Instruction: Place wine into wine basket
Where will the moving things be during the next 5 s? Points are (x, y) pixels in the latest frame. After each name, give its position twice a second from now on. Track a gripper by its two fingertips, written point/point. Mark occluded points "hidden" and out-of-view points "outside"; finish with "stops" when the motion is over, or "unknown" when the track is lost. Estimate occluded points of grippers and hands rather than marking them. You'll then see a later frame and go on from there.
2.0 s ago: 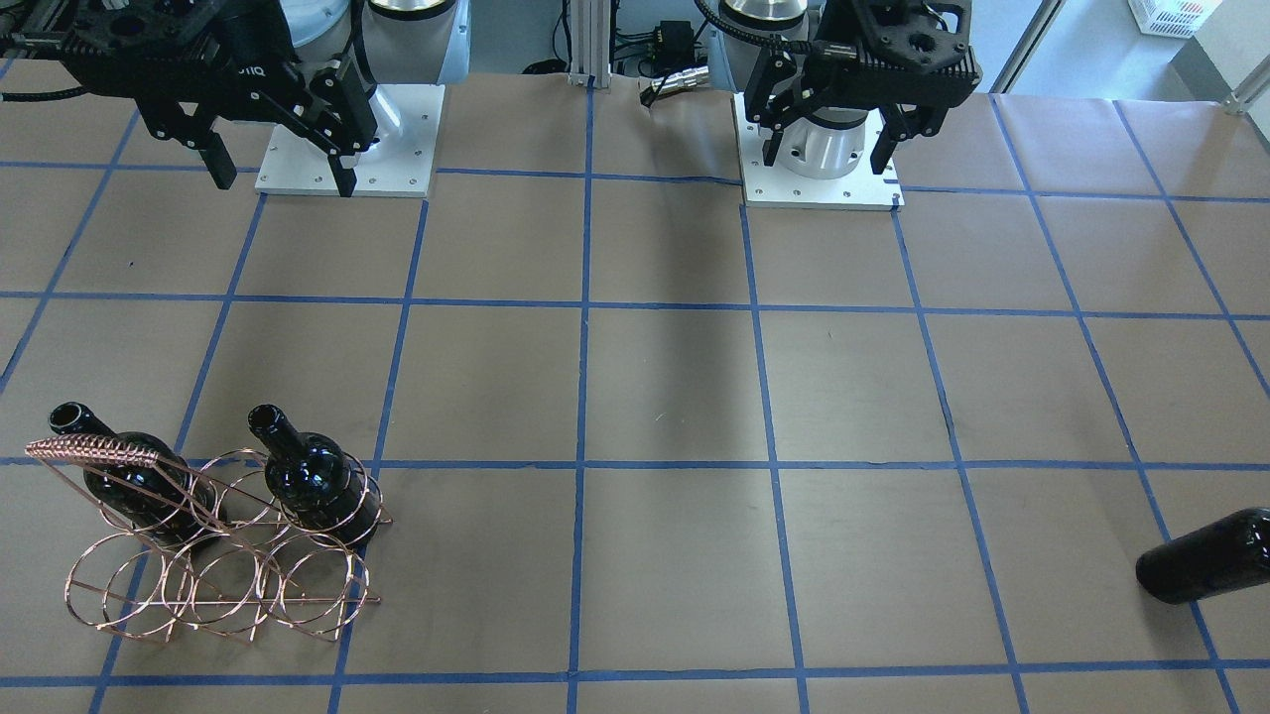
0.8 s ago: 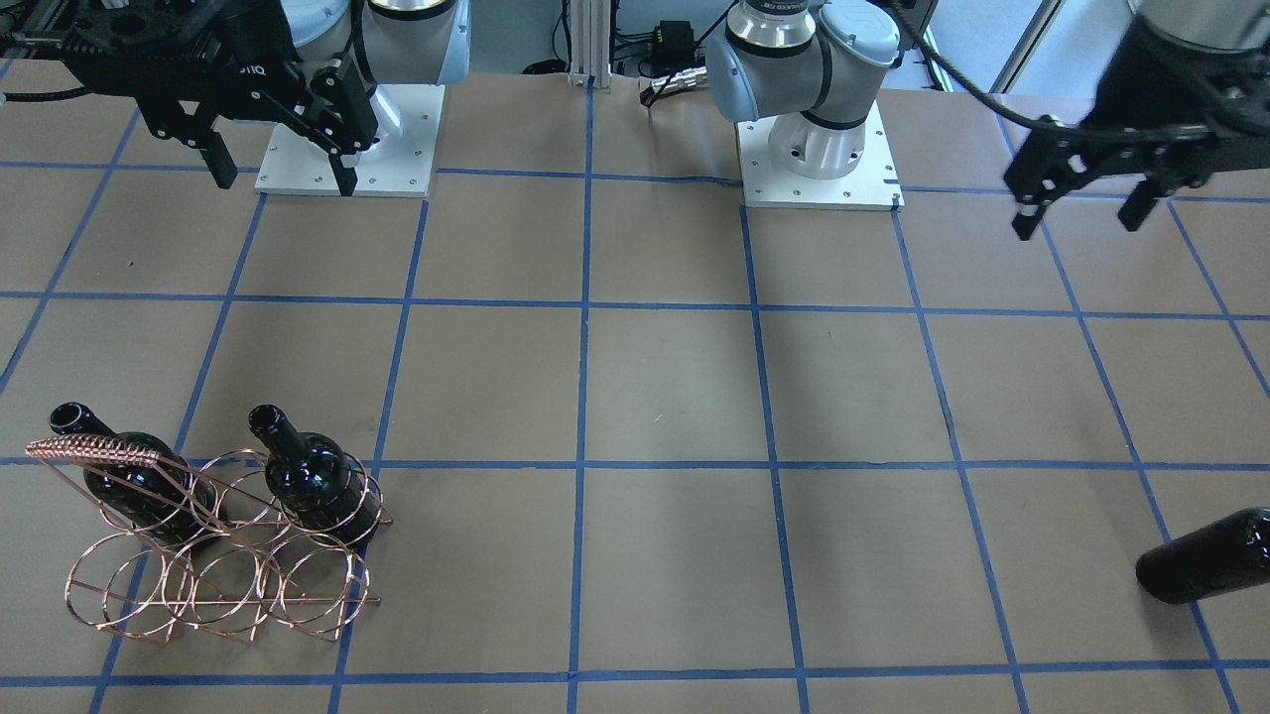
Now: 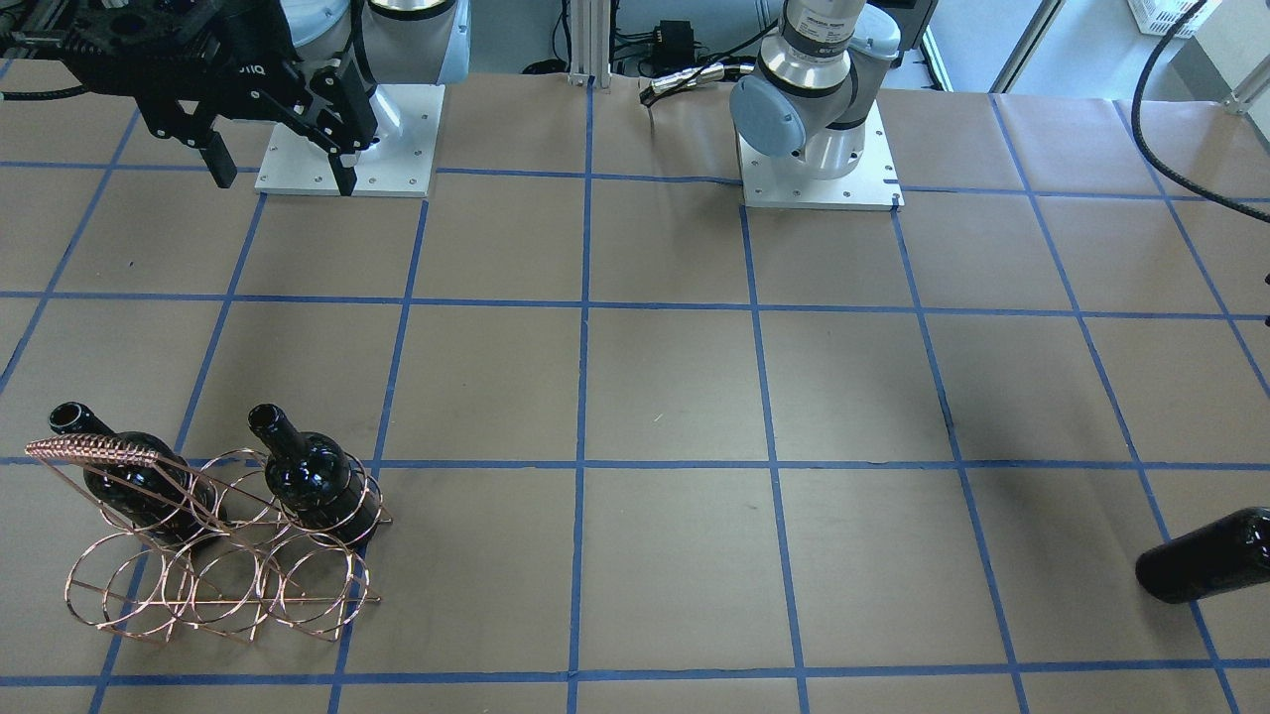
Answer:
dark wine bottle: (1222, 551) (1222, 551) (1222, 551) (1222, 551) (1222, 551) (1222, 551) (1222, 551) (1222, 551) (1222, 551) (1202, 544) (1142, 521)
robot's left gripper: outside/(1261, 338) outside outside outside outside outside outside outside outside outside outside

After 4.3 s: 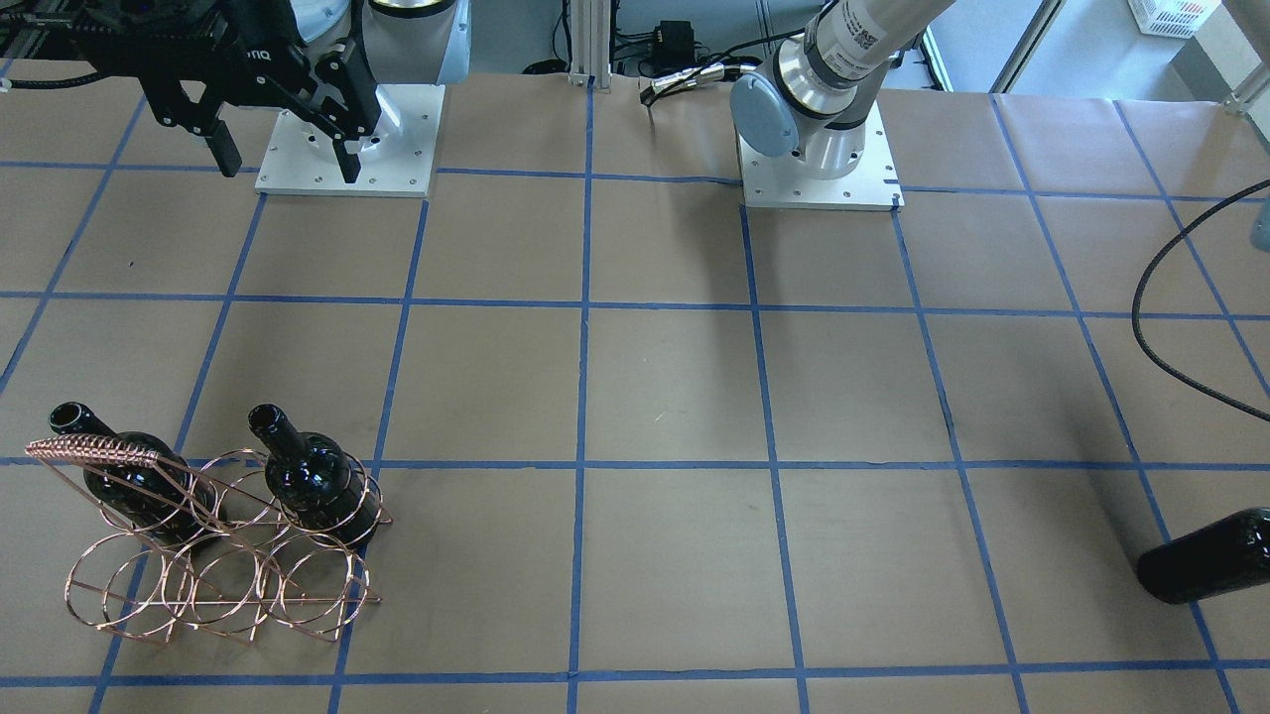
dark wine bottle: (1222, 551) (1162, 529) (1102, 506) (1042, 484) (866, 425) (753, 375) (723, 349) (719, 344) (715, 339) stops
robot's left gripper: outside outside outside/(1266, 524) (1145, 489)/(1113, 487) (918, 420)/(887, 420) (780, 353)/(750, 353) (773, 338)/(744, 339) (780, 336)/(752, 338) (744, 325)/(716, 327) stops
robot's right gripper: (349, 173)/(236, 163) (349, 176)/(236, 165) (349, 177)/(236, 165) (349, 178)/(237, 166) (346, 183)/(233, 173) (335, 217)/(218, 209) (337, 221)/(221, 213) (328, 217)/(212, 205) (400, 265)/(296, 248) (429, 273)/(329, 256) (436, 274)/(338, 258)

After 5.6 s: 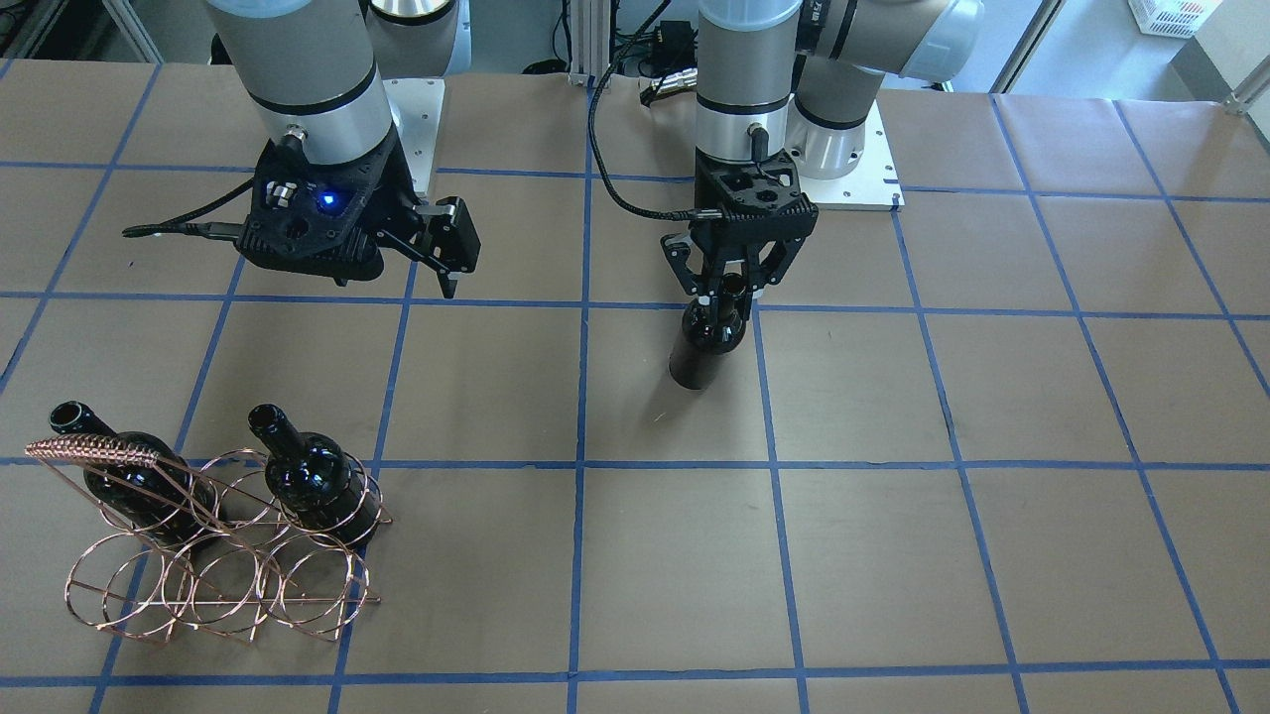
dark wine bottle: (708, 337) (708, 349) (707, 362) (707, 374) stops
robot's left gripper: (736, 324)/(708, 327) (739, 333)/(711, 336) (739, 351)/(711, 354) (739, 356)/(711, 359) (740, 362)/(711, 365) (738, 365)/(710, 369) (739, 368)/(711, 371) (744, 368)/(716, 373) (742, 369)/(714, 373) (746, 368)/(711, 374) (756, 364)/(701, 373)

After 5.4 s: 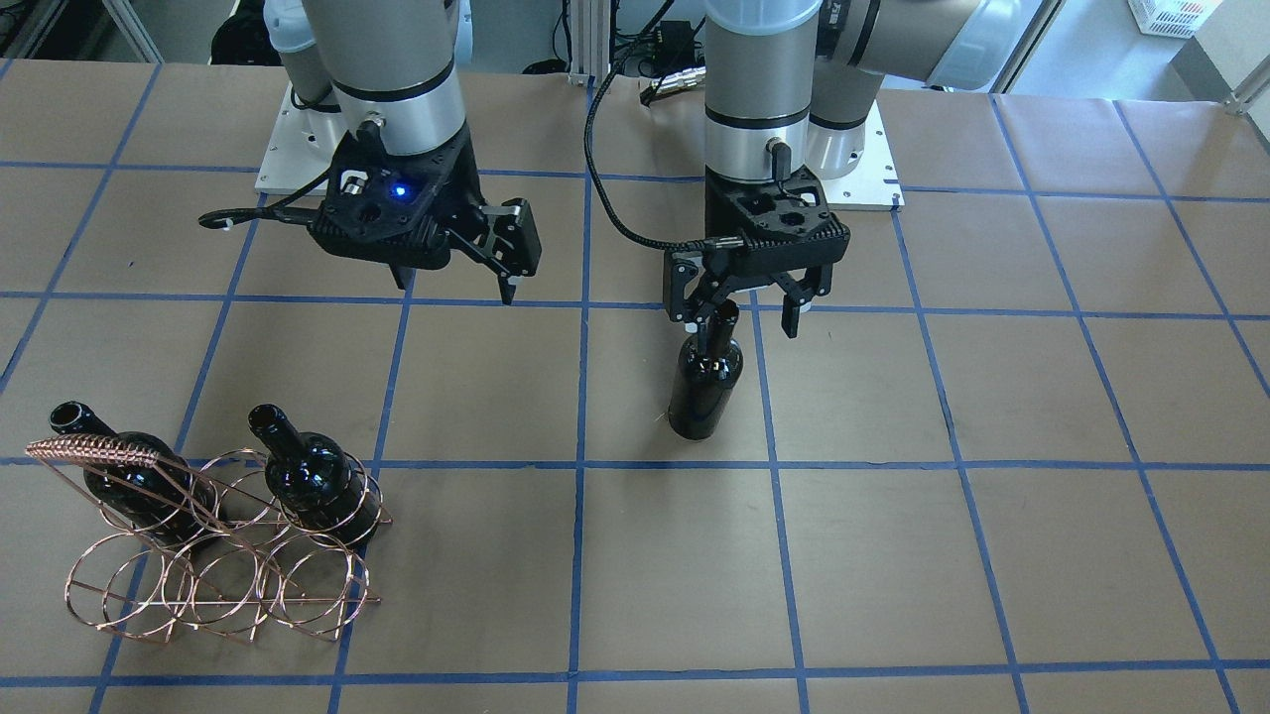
dark wine bottle: (704, 377) (704, 377) (704, 377) (704, 377) (704, 377) (704, 377) (704, 377) (704, 377) (701, 378) (699, 379) (562, 358)
robot's left gripper: (780, 339)/(701, 352) (844, 283)/(753, 294) (954, 254)/(862, 257) (1061, 247)/(975, 251) (1102, 256)/(1015, 249) (1118, 266)/(1034, 260) (1112, 269)/(1029, 263) (1107, 270)/(1024, 264) (1105, 270)/(1022, 264) stops
robot's right gripper: (502, 283)/(407, 266) (593, 273)/(500, 263) (634, 260)/(543, 256) (702, 259)/(613, 257) (746, 279)/(662, 274) (750, 300)/(670, 294) (746, 308)/(666, 302) (745, 316)/(670, 309) (719, 321)/(692, 318) (714, 320)/(687, 317) (630, 288)/(597, 285)

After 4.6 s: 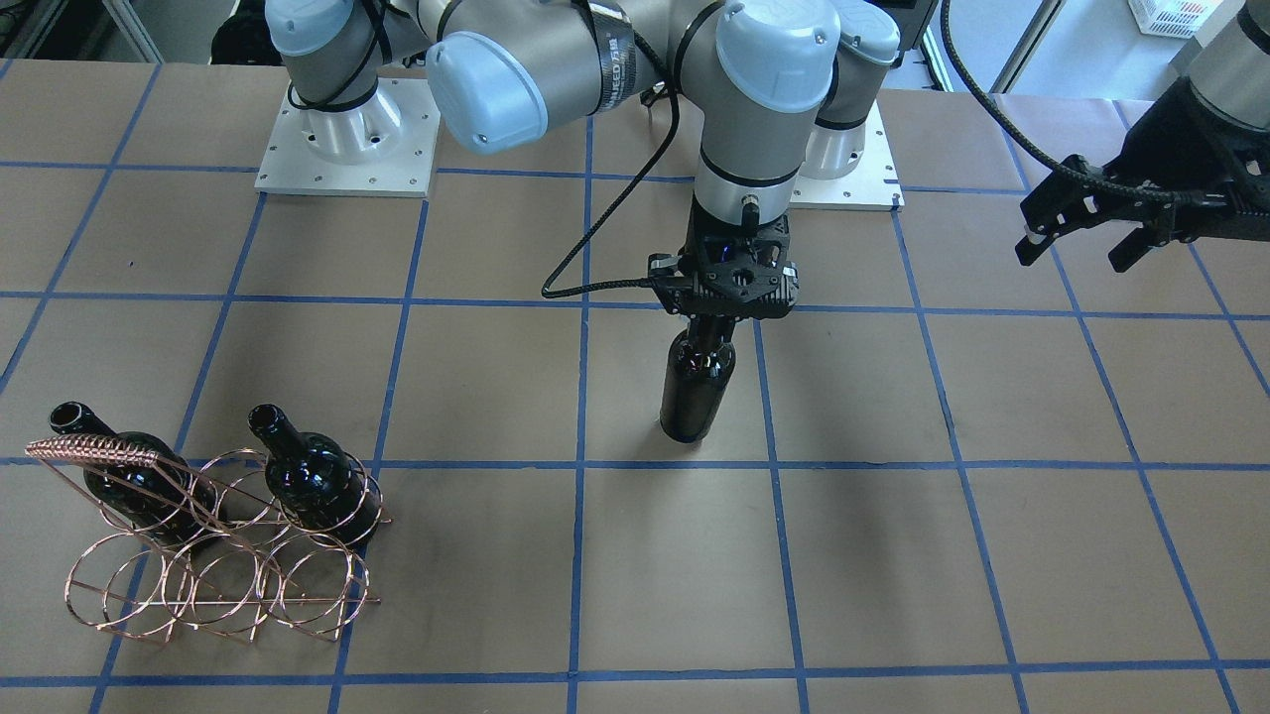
dark wine bottle: (698, 379) (525, 352) (351, 325) (249, 332) (223, 375) (198, 417) (185, 448) (194, 460) (208, 467) (221, 474) (227, 476)
robot's left gripper: (1099, 272)/(1017, 264) (1095, 271)/(1014, 263) (1092, 271)/(1010, 263) (1055, 268)/(972, 263) (963, 240)/(875, 237) (900, 220)/(807, 217) (908, 229)/(812, 227) (907, 248)/(809, 242) (898, 251)/(799, 243) stops
robot's right gripper: (709, 317)/(680, 314) (589, 279)/(555, 277) (356, 243)/(315, 243) (180, 244)/(135, 246) (127, 319)/(81, 322) (140, 376)/(96, 380) (153, 389)/(110, 393) (159, 404)/(117, 409) (173, 416)/(133, 421) (195, 425)/(158, 431) (200, 428)/(163, 434)

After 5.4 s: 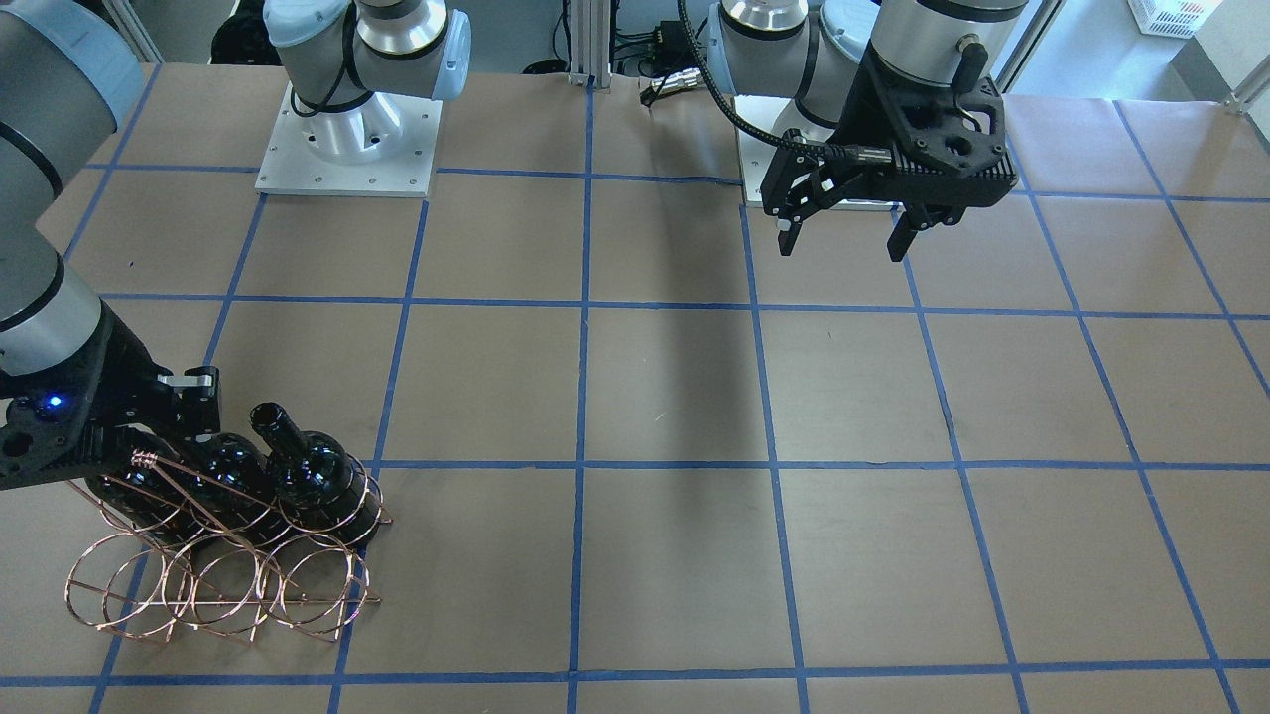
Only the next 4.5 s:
robot's right gripper: (206, 428)/(162, 435) (223, 421)/(147, 433) (203, 322)/(102, 334) (231, 157)/(102, 169) (258, 130)/(136, 136) (355, 175)/(239, 178) (352, 205)/(241, 208) (321, 217)/(207, 215) (318, 217)/(204, 214) (309, 217)/(195, 208)

